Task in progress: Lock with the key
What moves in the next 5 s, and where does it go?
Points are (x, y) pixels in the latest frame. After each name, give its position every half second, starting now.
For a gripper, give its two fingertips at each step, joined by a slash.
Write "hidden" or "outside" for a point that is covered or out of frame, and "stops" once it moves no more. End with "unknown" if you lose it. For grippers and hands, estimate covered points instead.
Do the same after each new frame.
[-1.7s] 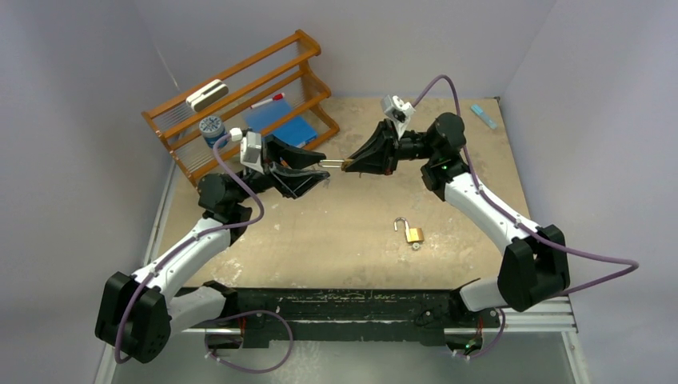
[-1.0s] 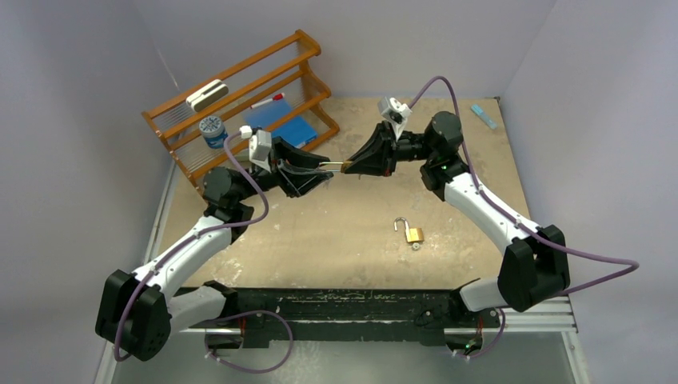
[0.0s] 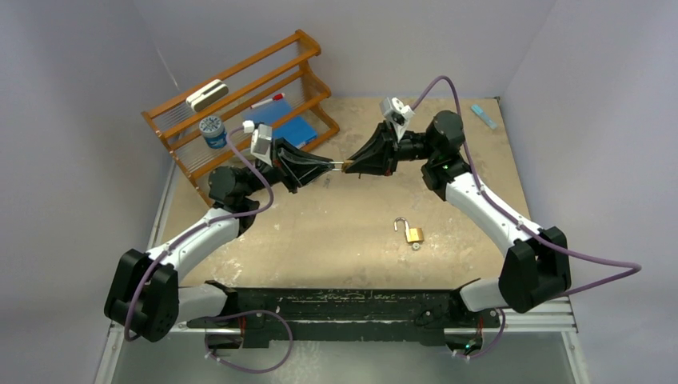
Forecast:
small brass padlock: (340, 165) (333, 164) (328, 164) (328, 166) (328, 168) (328, 171) (329, 174) (330, 177) stops
small keys on ring: (359, 173) hidden (344, 175) hidden hidden hidden (343, 188) (344, 189) hidden (345, 192) (345, 192)
robot's right gripper: (344, 166)/(344, 165) (336, 164)/(336, 163) (328, 168)/(327, 167) (328, 170)/(328, 168) (328, 171)/(328, 169) (329, 176)/(328, 175) (329, 179)/(329, 177) (331, 181)/(331, 180) stops

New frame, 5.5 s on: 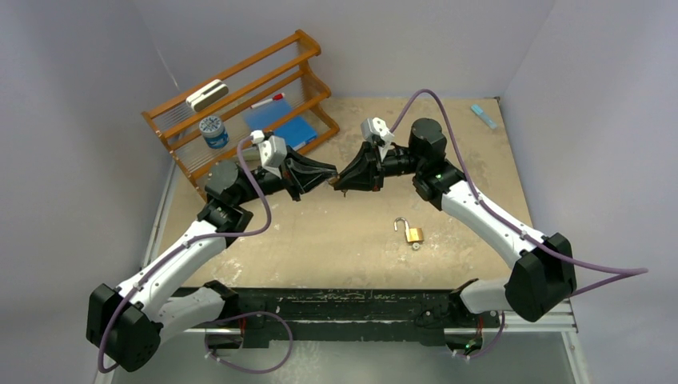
small brass padlock: (333, 179) (333, 179) (333, 181) (337, 183) (342, 185) (343, 180) (340, 171) (340, 168) (340, 169) (339, 172) (334, 166)
small keys on ring: (344, 192) (344, 192) (345, 193) (349, 194) hidden (356, 179) (354, 173) (353, 169) (351, 175) stops
robot's right gripper: (332, 184)/(332, 183) (332, 184)/(332, 183) (332, 185)/(332, 183) (340, 186)/(340, 184) (347, 185)/(347, 183) (349, 186)/(349, 183) (355, 187)/(352, 169) (352, 181)/(350, 164) (350, 172)/(350, 171) (351, 177)/(351, 176) (354, 180)/(354, 180)

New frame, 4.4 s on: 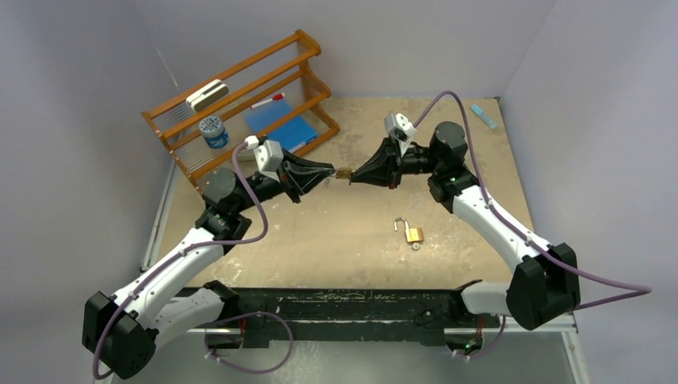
small brass padlock: (340, 173) (335, 167) (330, 161) (321, 156) hidden hidden (341, 180) stops
small keys on ring: (351, 179) (353, 179) (355, 178) (367, 162) (373, 154) (367, 159) (363, 169) (362, 179) stops
robot's left gripper: (332, 165)/(333, 167) (331, 167)/(332, 169) (324, 159)/(324, 161) (316, 150)/(317, 150) (326, 150)/(328, 150) (341, 160)/(342, 160) (341, 170)/(342, 171) (341, 173)/(343, 174) (338, 171)/(344, 172) (334, 161)/(343, 162) (325, 149)/(336, 150)
robot's right gripper: (351, 176)/(351, 176) (353, 180)/(353, 180) (357, 183)/(357, 183) (369, 161)/(369, 161) (377, 155)/(377, 155) (365, 165)/(366, 165) (363, 176)/(363, 176) (361, 180)/(362, 180) (358, 183)/(362, 183) (365, 186)/(377, 185) (399, 219)/(422, 220)

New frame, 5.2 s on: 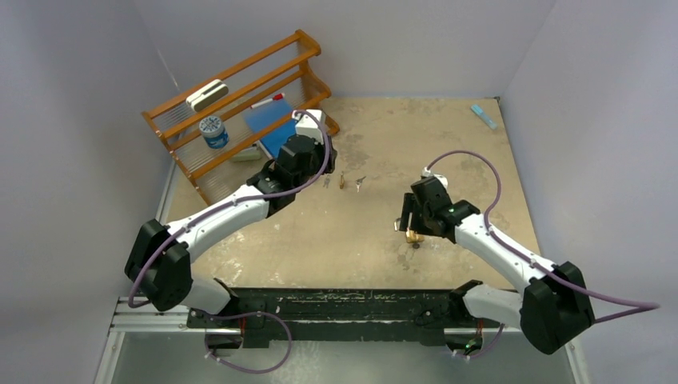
large brass padlock with key: (411, 233) (411, 233) (411, 232) (406, 228) (396, 218) (384, 204) (377, 203) (376, 207) (376, 207) (376, 206) (372, 202)
robot's left gripper: (324, 150)/(335, 152) (321, 149)/(332, 151) (320, 149)/(332, 151) (318, 153)/(330, 155) (315, 158)/(326, 161) (316, 156)/(326, 160) (335, 162)/(343, 168) (352, 177)/(358, 185) (364, 190)/(367, 195) (371, 191)/(372, 192) (370, 189)/(371, 190)
robot's right gripper: (403, 226)/(426, 229) (404, 238)/(426, 243) (407, 232)/(424, 235) (402, 228)/(417, 229) (394, 219)/(408, 217) (382, 206)/(395, 201) (377, 205)/(388, 198) (374, 208)/(385, 200) (374, 208)/(385, 200) (373, 209)/(385, 199) (363, 212)/(378, 188)

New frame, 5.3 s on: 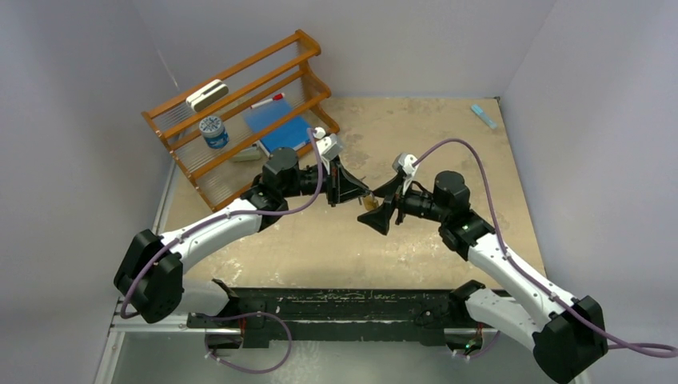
large brass padlock with key: (369, 199) (365, 196) (365, 195) (360, 194) (360, 202) (363, 210) (360, 211) (358, 211) (358, 210) (359, 201) (356, 187)
robot's left gripper: (369, 188)/(369, 190) (367, 185)/(367, 186) (366, 185)/(367, 186) (360, 183)/(361, 184) (353, 188)/(353, 189) (354, 200)/(354, 202) (353, 209)/(354, 214) (349, 206)/(350, 218) (355, 200)/(355, 207) (357, 197)/(357, 198) (351, 179)/(351, 181)
robot's right gripper: (358, 216)/(371, 193) (360, 203)/(361, 201) (359, 203)/(361, 199) (356, 204)/(358, 201) (357, 209)/(359, 206) (362, 222)/(363, 218) (357, 220)/(357, 216) (357, 221)/(357, 217) (356, 222)/(356, 218) (355, 214)/(355, 210) (353, 215)/(360, 186)

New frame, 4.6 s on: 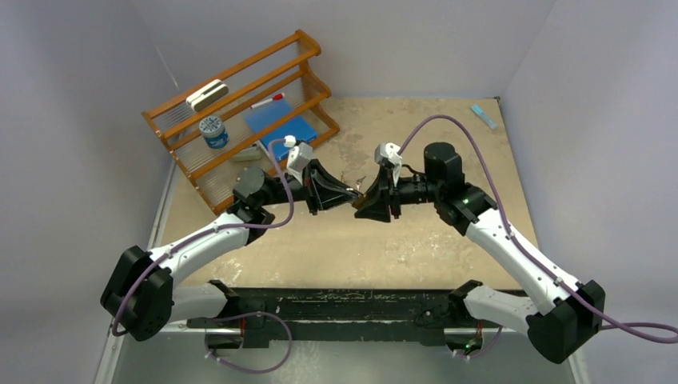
large brass padlock with key: (359, 199) (355, 184) (354, 181) (353, 180) (352, 178) (350, 174) (350, 174) (349, 178) (347, 189) (358, 202) (358, 200)
robot's left gripper: (358, 192)/(358, 194) (347, 176)/(347, 179) (344, 173)/(344, 175) (343, 173)/(343, 175) (343, 172)/(343, 174) (342, 170)/(342, 172) (341, 169)/(341, 172) (340, 170)/(340, 172) (337, 170)/(343, 193) (344, 184)/(343, 214) (343, 194)/(342, 213)
robot's right gripper: (354, 214)/(355, 203) (356, 215)/(365, 185) (355, 210)/(361, 175) (351, 203)/(354, 162) (345, 181)/(345, 177) (344, 180)/(344, 174) (344, 180)/(343, 175) (342, 181)/(341, 175) (346, 197)/(346, 192) (360, 209)/(358, 204) (360, 206)/(358, 201)

